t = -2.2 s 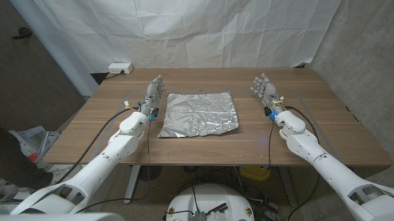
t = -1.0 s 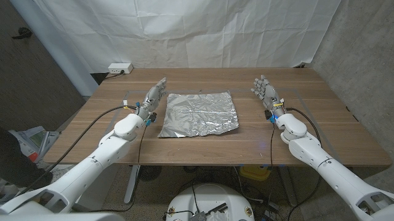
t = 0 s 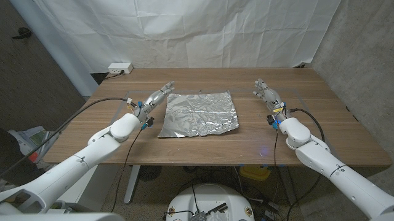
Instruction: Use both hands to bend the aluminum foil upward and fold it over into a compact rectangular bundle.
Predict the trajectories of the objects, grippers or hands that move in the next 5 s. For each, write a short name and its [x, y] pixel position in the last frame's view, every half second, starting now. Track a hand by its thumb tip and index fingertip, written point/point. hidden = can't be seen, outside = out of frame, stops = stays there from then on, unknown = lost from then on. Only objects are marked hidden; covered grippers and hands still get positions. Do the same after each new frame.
left robot hand: [174, 88]/[173, 82] [177, 93]/[175, 87] [179, 98]/[177, 91] [180, 104]/[179, 96] [177, 109]/[177, 103] [174, 112]/[175, 108] [171, 115]/[174, 113] stops
right robot hand: [260, 85]/[259, 79] [256, 89]/[256, 85] [252, 93]/[252, 91] [249, 97]/[252, 96] [249, 99]/[255, 98] [249, 102]/[255, 102] [247, 105]/[254, 107] [244, 110]/[252, 112] [241, 115]/[249, 116] [238, 118]/[246, 120] [234, 117]/[242, 121]

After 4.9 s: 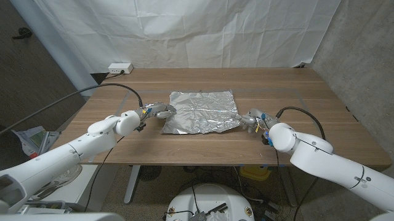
aluminum foil sheet: [202, 112] [202, 112] [201, 112] [201, 112] [200, 111] [197, 110] [194, 110] [192, 109] [190, 107] [187, 106] [186, 105]
right robot hand: [235, 117]/[243, 121] [232, 117]/[238, 121] [231, 120]/[236, 121] [232, 118]/[236, 118] [229, 114]/[233, 113] [222, 110]/[226, 107] [213, 109]/[217, 105] [204, 110]/[209, 104] [195, 107]/[201, 101] [187, 106]/[191, 101] [183, 106]/[185, 101]

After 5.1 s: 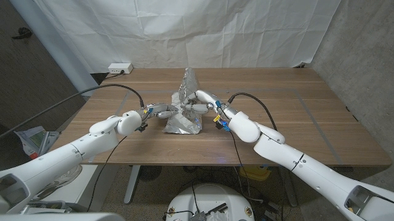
aluminum foil sheet: [186, 105] [183, 104] [181, 105] [179, 105] [178, 106] [178, 105] [177, 104] stops
left robot hand: [175, 113]/[178, 110] [173, 114]/[176, 111] [172, 114]/[175, 111] [172, 114]/[175, 111] [172, 114]/[175, 111] [171, 114]/[174, 110] [169, 112]/[173, 107] [168, 109]/[171, 103] [165, 104]/[168, 98] [159, 105]/[161, 99] [152, 109]/[150, 104]
right robot hand: [182, 106]/[184, 101] [175, 108]/[178, 102] [169, 110]/[173, 104] [164, 111]/[169, 105] [161, 111]/[166, 104] [159, 108]/[167, 102] [159, 102]/[169, 98] [159, 98]/[170, 96] [160, 96]/[169, 94] [162, 96]/[170, 94] [164, 98]/[172, 95]

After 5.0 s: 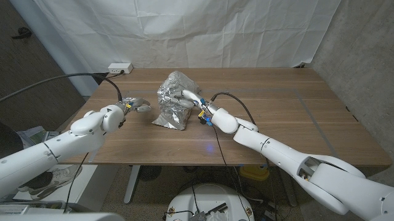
aluminum foil sheet: [176, 101] [177, 101] [177, 104] [177, 107] [178, 109] [179, 109] [180, 109] stops
left robot hand: [152, 109]/[150, 104] [136, 108]/[133, 104] [130, 95]/[126, 87] [128, 83]/[123, 73] [129, 79]/[124, 69] [131, 78]/[126, 67] [133, 77]/[128, 66] [135, 76]/[131, 66] [137, 75]/[133, 65] stops
right robot hand: [164, 98]/[172, 95] [163, 98]/[171, 94] [161, 104]/[168, 101] [161, 111]/[167, 108] [164, 114]/[170, 111] [165, 103]/[172, 101] [167, 98]/[174, 95] [170, 100]/[176, 97] [172, 101]/[178, 98] [173, 99]/[179, 96] [172, 89]/[179, 88]

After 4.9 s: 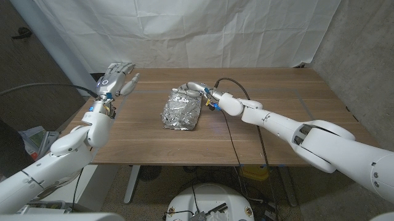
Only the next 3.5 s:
right robot hand: [172, 90]/[179, 90] [173, 87]/[180, 88] [180, 90]/[186, 91] [185, 93]/[190, 93] [186, 92]/[191, 92] [185, 85]/[188, 86] [183, 77]/[185, 80] [182, 73]/[183, 77]

